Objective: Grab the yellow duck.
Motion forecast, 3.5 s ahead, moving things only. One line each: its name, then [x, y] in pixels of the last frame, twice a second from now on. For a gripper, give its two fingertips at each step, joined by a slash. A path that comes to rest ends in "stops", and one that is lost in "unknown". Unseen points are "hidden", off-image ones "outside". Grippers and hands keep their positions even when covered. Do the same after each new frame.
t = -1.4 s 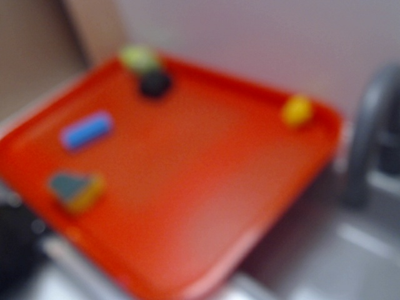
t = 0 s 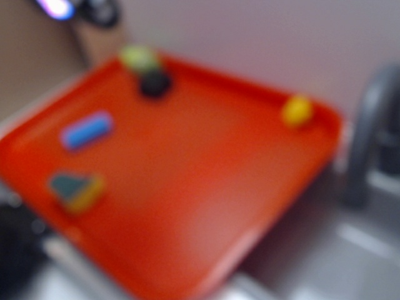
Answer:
yellow rubber duck: [297, 111] [297, 111] [297, 111] [296, 112] [296, 112] [284, 108] [228, 83] [173, 59]
black robot gripper: [47, 3]/[103, 22] [115, 31]/[173, 54] [182, 59]/[242, 86] [222, 80]/[280, 108] [243, 95]/[297, 122] [249, 104]/[300, 128] [196, 82]/[245, 102] [142, 61]/[190, 76]

